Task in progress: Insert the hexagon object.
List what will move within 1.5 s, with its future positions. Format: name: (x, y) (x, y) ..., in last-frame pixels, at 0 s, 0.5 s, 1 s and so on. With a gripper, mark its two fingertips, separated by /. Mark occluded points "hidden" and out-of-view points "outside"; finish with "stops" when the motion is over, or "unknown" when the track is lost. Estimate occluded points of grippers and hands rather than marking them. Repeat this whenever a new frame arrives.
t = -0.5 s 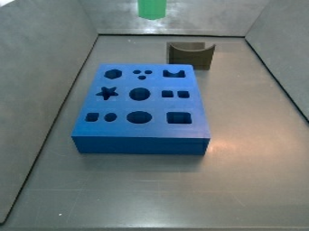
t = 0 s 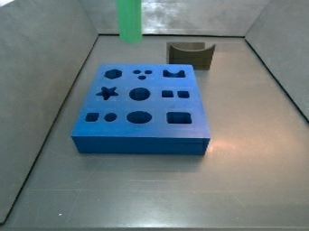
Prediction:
green hexagonal peg: (129, 13) (122, 29) (105, 42) (112, 53)
robot gripper: outside (109, 23)/(133, 24) (92, 36)/(115, 37) (99, 47)/(122, 48)

